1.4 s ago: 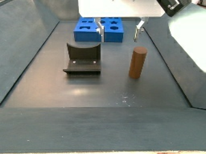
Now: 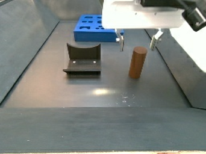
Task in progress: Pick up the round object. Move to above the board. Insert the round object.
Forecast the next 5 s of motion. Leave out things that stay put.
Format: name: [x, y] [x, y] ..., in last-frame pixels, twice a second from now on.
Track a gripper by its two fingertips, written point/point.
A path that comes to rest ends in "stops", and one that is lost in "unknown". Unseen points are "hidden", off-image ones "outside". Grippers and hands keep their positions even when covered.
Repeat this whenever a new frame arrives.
brown cylinder: [138, 62] [137, 62] [137, 63] [138, 64] [140, 63] [144, 52] [149, 37] [153, 19] [140, 8] [130, 4] [121, 2]
gripper: [123, 51]/[149, 51] [128, 59]/[144, 59] [132, 60]/[143, 60] [132, 61]/[144, 61] [134, 58]/[147, 59] [138, 46]/[153, 47] [142, 28]/[160, 29] [149, 3]/[169, 4] outside outside outside

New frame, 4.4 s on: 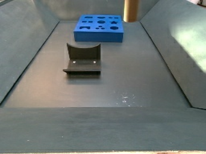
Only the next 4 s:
brown cylinder: [131, 4] [122, 2] [116, 1] [113, 1] [108, 5] [103, 8] [99, 11] [101, 12] [103, 18]
gripper: outside outside outside outside outside [99, 5]/[106, 5] [95, 7]/[102, 7] [97, 8]/[105, 8] [100, 17]/[107, 17]

